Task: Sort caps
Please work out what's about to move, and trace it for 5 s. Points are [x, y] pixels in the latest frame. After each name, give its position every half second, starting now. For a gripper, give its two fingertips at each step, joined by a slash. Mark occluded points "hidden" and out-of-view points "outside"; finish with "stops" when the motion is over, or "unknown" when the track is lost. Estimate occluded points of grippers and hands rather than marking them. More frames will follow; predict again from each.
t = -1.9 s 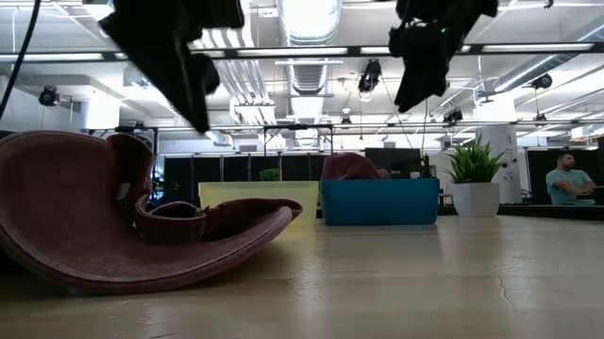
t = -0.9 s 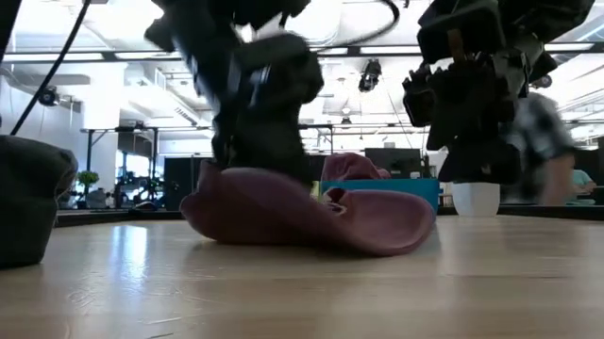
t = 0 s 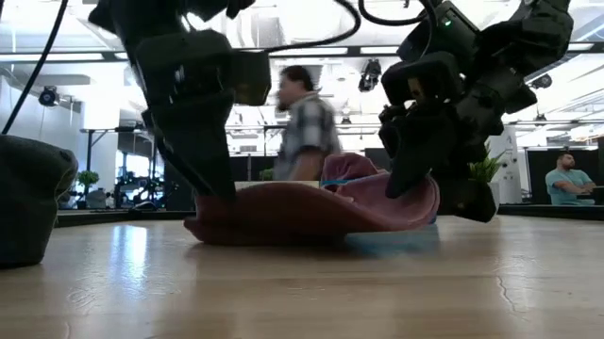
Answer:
maroon baseball cap: [310, 209] [310, 196] [359, 92] [368, 158] [377, 193] [415, 190] [434, 201] [436, 213] [438, 199] [443, 192] [432, 213]
robot's left gripper: [223, 213]/[228, 202] [258, 170]/[272, 140] [245, 54]/[259, 29] [250, 79]/[266, 59] [245, 140]/[265, 122] [253, 150]/[276, 133] [287, 160]/[314, 137] [289, 207]/[317, 173] [314, 230]/[340, 200] [339, 199]/[360, 163] [273, 227]/[298, 201]
robot's right gripper: [392, 196]/[405, 220] [393, 181]/[393, 181] [408, 85]/[408, 85] [415, 121]/[414, 118] [455, 183]/[450, 174] [524, 215]/[503, 196] [562, 181]/[522, 164] [571, 163]/[567, 180] [522, 196]/[534, 212] [554, 214]/[561, 227] [543, 193]/[550, 209]

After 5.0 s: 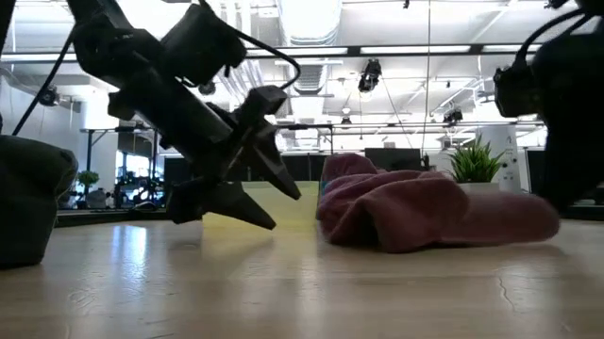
maroon baseball cap: [432, 213] [421, 213] [417, 187] [419, 190] [419, 190] [420, 190] [424, 190] [430, 178] [413, 130] [389, 75] [349, 96]
robot's left gripper: [273, 227]/[298, 201] [281, 217]/[304, 187] [318, 195]/[336, 159] [299, 207]/[317, 172] [309, 185]/[323, 147] [332, 188]/[347, 150] [360, 173]/[369, 140] [382, 138]/[383, 134] [397, 36]/[397, 32] outside [350, 37]/[350, 35]
robot's right gripper: [543, 193]/[550, 209] [487, 171]/[499, 187] [504, 221]/[511, 226] [508, 221]/[513, 225] [510, 222]/[515, 226] [511, 223]/[516, 227] [513, 224]/[518, 228] [514, 224]/[518, 228] [505, 184]/[502, 190] [487, 152]/[487, 158] [483, 137]/[485, 145]

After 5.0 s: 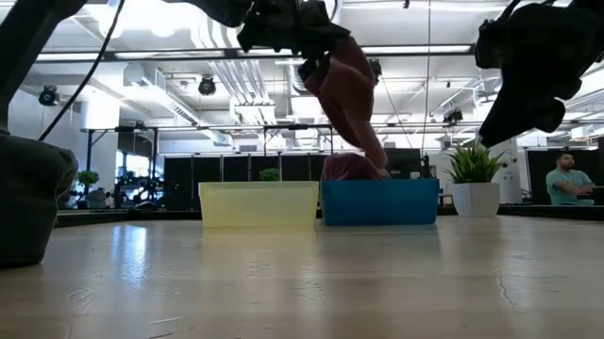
maroon baseball cap: [349, 96] [346, 127] [340, 143] [333, 153] [330, 156] stops
second maroon cap: [357, 181] [357, 184] [358, 189] stops
robot's left gripper: [350, 37]/[350, 35] [347, 81]/[347, 79] [351, 103]/[352, 97] [315, 122]/[321, 112] [306, 125]/[314, 114] [302, 133]/[307, 127] [277, 122]/[283, 117] [272, 121]/[278, 114] [271, 134]/[276, 126] [296, 117]/[301, 109] [298, 131]/[304, 121]
robot's right gripper: [483, 137]/[485, 145] [485, 151]/[488, 158] [448, 144]/[454, 152] [403, 137]/[416, 149] [387, 152]/[401, 166] [377, 150]/[390, 162] [366, 126]/[370, 133] [365, 116]/[366, 122] [361, 102]/[363, 106] [391, 112]/[393, 117] [383, 108]/[386, 113]

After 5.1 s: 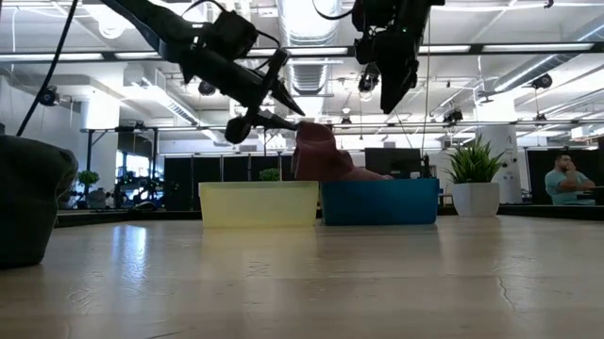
maroon baseball cap: [330, 158] [334, 153] [338, 148] [334, 142] [329, 136] [327, 134] [336, 122] [345, 115] [370, 83] [375, 109] [374, 135]
second maroon cap: [359, 193] [359, 193] [359, 193] [359, 193] [359, 193] [359, 193] hidden [347, 188] [340, 174] stops
blue plastic bin: [379, 202] [379, 202] [379, 202] [379, 202] [379, 202] [379, 202] [383, 192] [383, 198] [377, 186] stops
yellow plastic bin: [259, 204] [259, 204] [259, 204] [259, 204] [259, 204] [259, 204] [253, 204] [176, 206] stops
robot's left gripper: [298, 128]/[306, 116] [313, 127]/[321, 111] [336, 120]/[337, 119] [337, 87]/[337, 87] [331, 91]/[330, 90] [331, 91]/[331, 90] [332, 88]/[332, 87] [341, 59]/[340, 58] [370, 24]/[369, 23] [394, 55]/[393, 54] [377, 129]/[376, 127]
robot's right gripper: [384, 108]/[386, 113] [383, 108]/[385, 113] [398, 99]/[400, 102] [434, 97]/[435, 100] [435, 153]/[441, 156] [421, 179]/[436, 188] [439, 210]/[442, 211] [454, 196]/[454, 196] [451, 192]/[451, 193] stops

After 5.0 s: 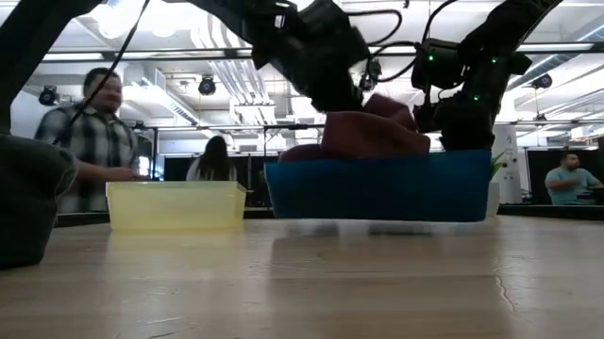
maroon baseball cap: [374, 135] [374, 153] [374, 159] [373, 164] [372, 169] [372, 169] [372, 170] [374, 170] [374, 170] [385, 169] [381, 173]
second maroon cap: [336, 174] [340, 189] [340, 189] [340, 191] [340, 193] [340, 194] [342, 195] [346, 196] [346, 196] [382, 196] [363, 196]
blue plastic bin: [379, 187] [391, 202] [391, 202] [391, 202] [391, 202] [391, 202] [392, 202] [395, 202] [395, 202] [412, 201] [367, 201]
robot's left gripper: [377, 129]/[376, 127] [352, 133]/[351, 131] [315, 125]/[314, 119] [329, 152]/[328, 144] [321, 180]/[322, 179] [320, 105]/[316, 94] [345, 193]/[344, 191] [320, 115]/[319, 111] [258, 166]/[254, 155] [323, 186]/[326, 184] [293, 135]/[297, 133]
robot's right gripper: [448, 191]/[448, 191] [442, 178]/[444, 183] [396, 149]/[396, 155] [391, 179]/[391, 184] [398, 146]/[397, 153] [396, 129]/[396, 140] [394, 141]/[394, 149] [410, 147]/[411, 152] [438, 197]/[443, 197] [455, 197]/[457, 200] [447, 153]/[450, 159]

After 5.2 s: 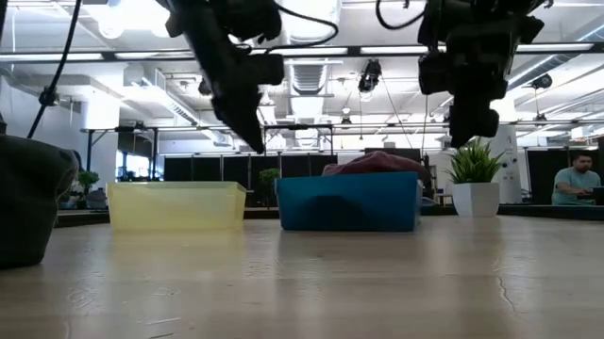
maroon baseball cap: [379, 174] [379, 174] [375, 176] [368, 178] [362, 179] stops
blue plastic bin: [349, 202] [349, 202] [356, 202] [362, 202] stops
yellow plastic bin: [176, 206] [176, 206] [176, 206] [176, 206] [176, 206] [176, 206] [181, 206] [187, 206] stops
robot's left gripper: [261, 152]/[263, 151] [274, 162]/[274, 163] [282, 181]/[282, 181] [297, 172]/[298, 171] [249, 133]/[248, 130] [191, 146]/[188, 145] [212, 186]/[209, 188] [225, 170]/[223, 172] [231, 161]/[230, 163] [228, 173]/[227, 176] [232, 198]/[227, 204]
robot's right gripper: [454, 135]/[455, 145] [408, 157]/[414, 170] [419, 195]/[428, 201] [426, 184]/[436, 187] [426, 155]/[433, 159] [420, 160]/[425, 167] [424, 151]/[432, 167] [431, 155]/[440, 171] stops

